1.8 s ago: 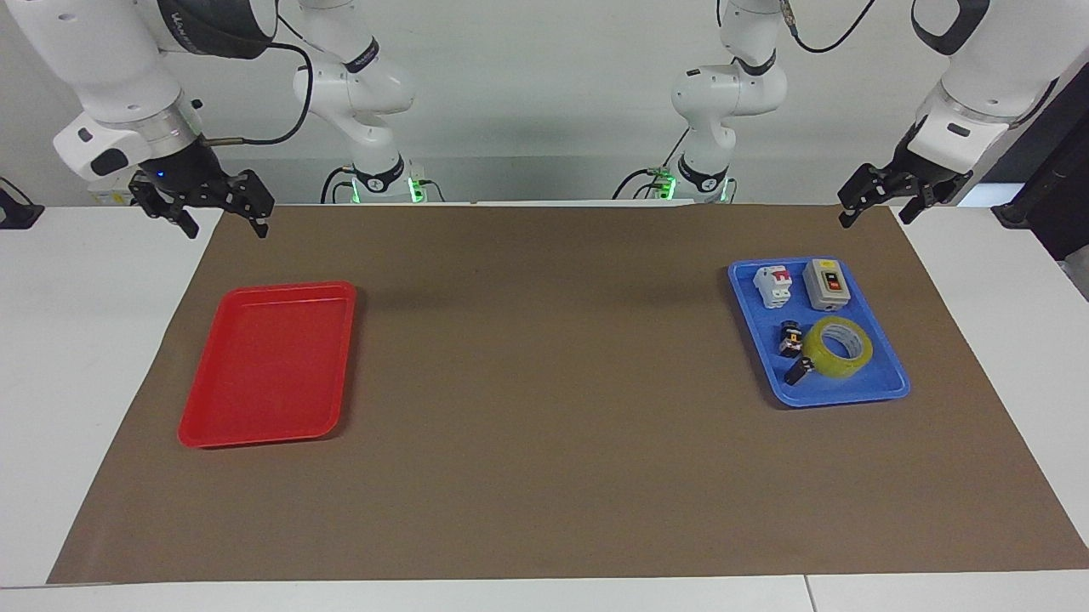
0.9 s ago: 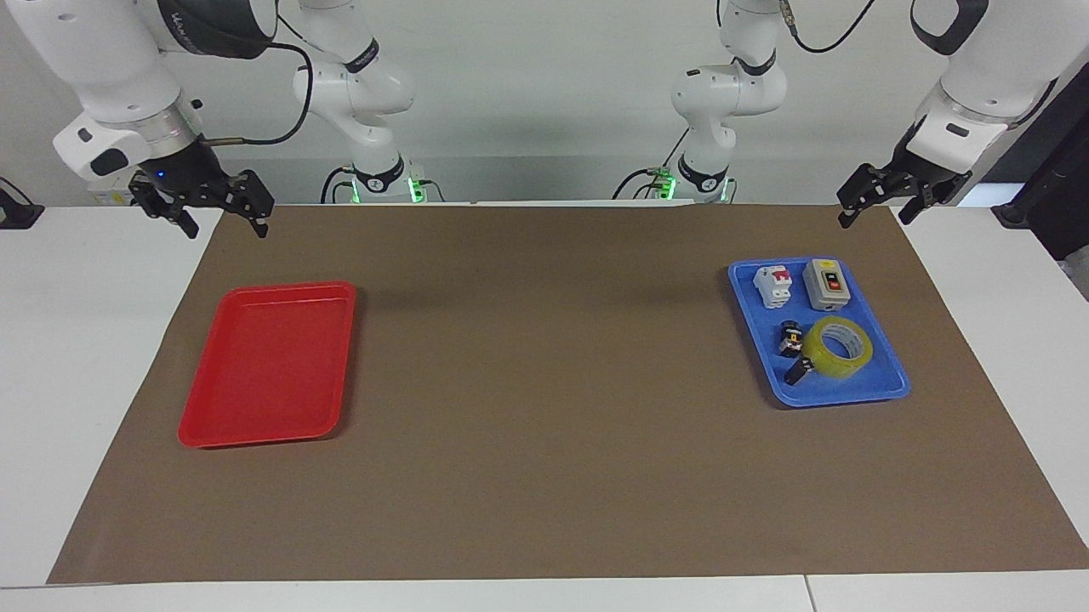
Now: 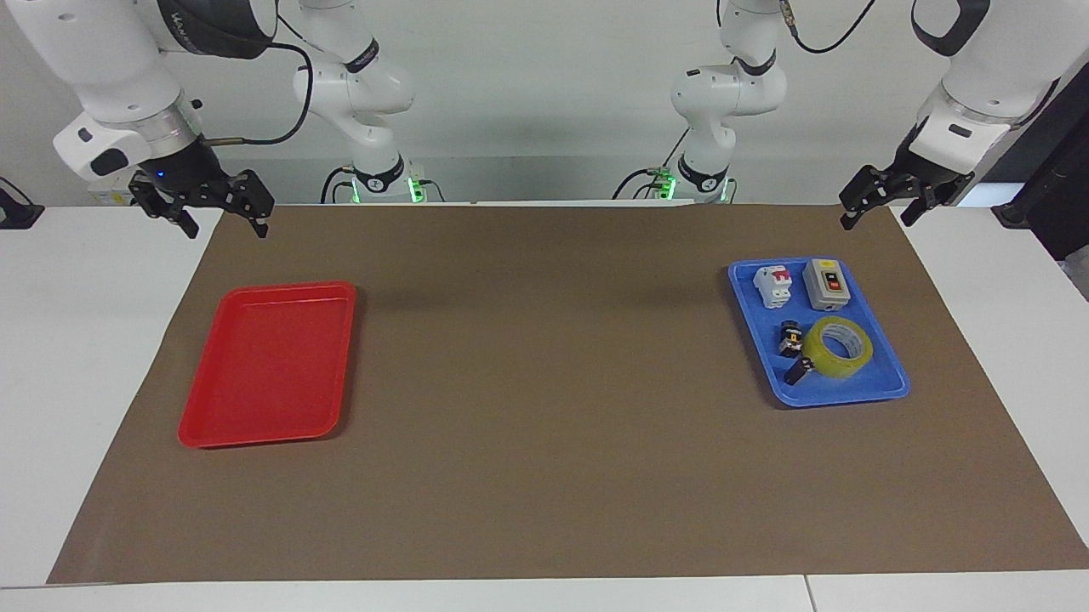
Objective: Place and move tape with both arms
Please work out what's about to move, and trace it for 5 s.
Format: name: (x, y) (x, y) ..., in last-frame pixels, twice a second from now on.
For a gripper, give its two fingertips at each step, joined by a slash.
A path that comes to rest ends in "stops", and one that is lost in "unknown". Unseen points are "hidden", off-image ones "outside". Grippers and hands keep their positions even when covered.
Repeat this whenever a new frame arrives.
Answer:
yellow tape roll: (837, 347) (837, 347) (837, 347) (837, 347) (837, 347) (844, 323) (831, 303) (675, 320) (581, 324) (556, 333) (555, 335)
robot's left gripper: (850, 226)/(907, 222) (873, 281)/(923, 274) (873, 339)/(917, 329) (849, 350)/(889, 340) (842, 349)/(864, 343) (865, 333)/(873, 330) (851, 303)/(861, 301) (688, 322)/(698, 319) (598, 325)/(608, 323) (571, 338)/(581, 337) (590, 325)/(632, 316)
robot's right gripper: (196, 233)/(261, 233) (196, 233)/(261, 233) (198, 234)/(263, 233) (198, 234)/(263, 233) (197, 234)/(261, 233) (194, 231)/(258, 232) (194, 231)/(258, 232) (200, 231)/(265, 231) (201, 231)/(265, 231) (205, 233)/(270, 232) (244, 263)/(302, 262)

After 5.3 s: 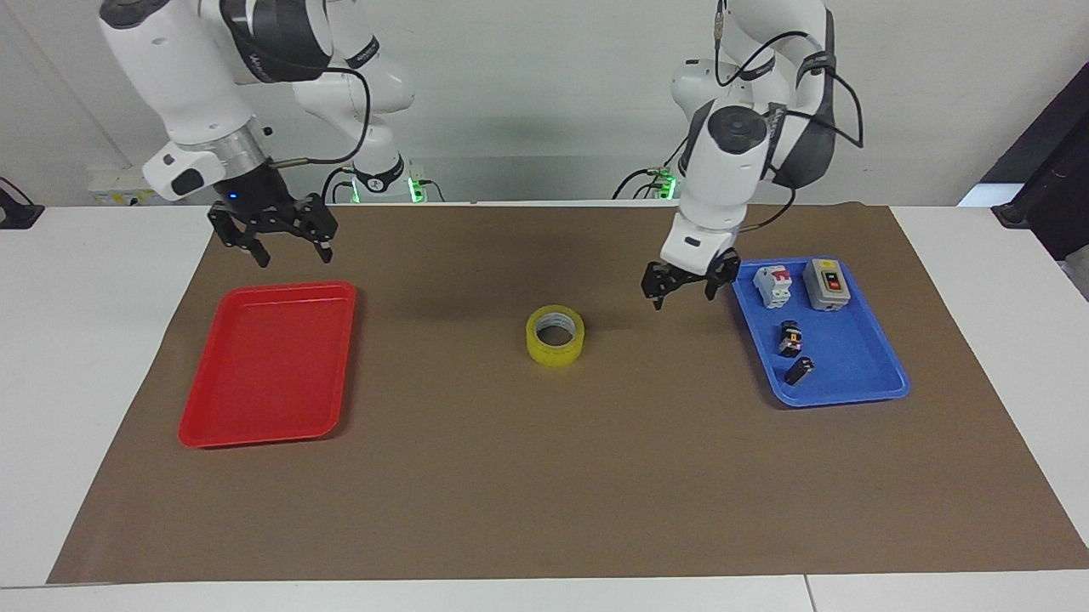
yellow tape roll: (555, 335) (555, 335) (555, 335) (555, 335) (555, 335) (552, 335) (515, 335) (392, 337) (289, 342) (283, 346) (281, 345)
robot's left gripper: (658, 308)/(706, 299) (777, 276)/(827, 268) (860, 225)/(914, 219) (858, 218)/(912, 215) (832, 220)/(888, 220) (833, 215)/(891, 214) stops
robot's right gripper: (267, 263)/(325, 260) (408, 334)/(460, 331) (488, 339)/(534, 339) (504, 334)/(550, 333) (504, 334)/(549, 333) (515, 338)/(537, 337) (505, 340)/(516, 340) (354, 338)/(366, 338) (245, 347)/(257, 346) stops

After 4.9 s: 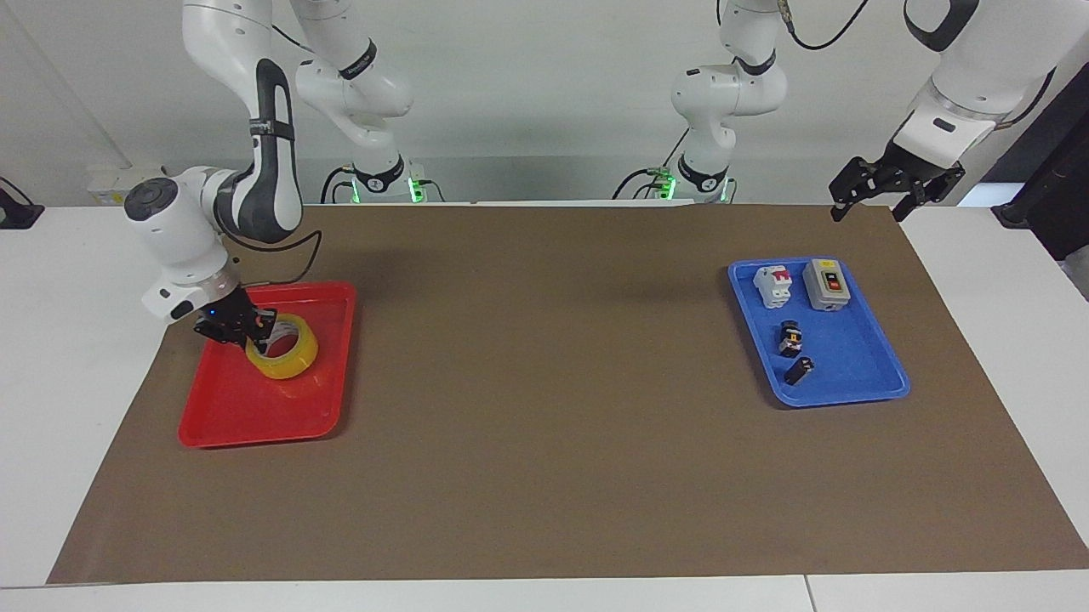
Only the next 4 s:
robot's right gripper: (250, 352)/(262, 351) (246, 352)/(266, 350) (208, 352)/(261, 346) (175, 301)/(231, 295) (162, 231)/(225, 227) (171, 240)/(236, 237) (173, 241)/(237, 240) (221, 245)/(285, 246) (218, 243)/(282, 245)

